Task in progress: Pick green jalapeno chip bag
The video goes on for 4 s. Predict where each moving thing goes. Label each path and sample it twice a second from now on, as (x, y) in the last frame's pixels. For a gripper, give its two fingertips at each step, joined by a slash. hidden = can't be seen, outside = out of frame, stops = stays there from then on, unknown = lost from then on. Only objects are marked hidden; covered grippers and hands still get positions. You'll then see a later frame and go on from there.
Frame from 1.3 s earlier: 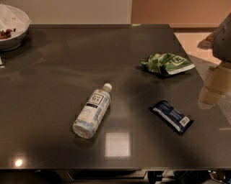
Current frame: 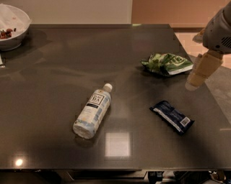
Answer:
green jalapeno chip bag: (167, 64) (167, 64) (167, 64) (166, 64) (165, 63) (163, 61) (159, 60) (154, 55) (150, 43)
robot gripper: (190, 88)/(194, 40) (182, 80)/(189, 39) (176, 77)/(186, 41) (172, 75)/(182, 46) (169, 74)/(177, 51) (166, 72)/(172, 55) (164, 67)/(168, 57) (161, 60)/(164, 54) (161, 47)/(163, 42)

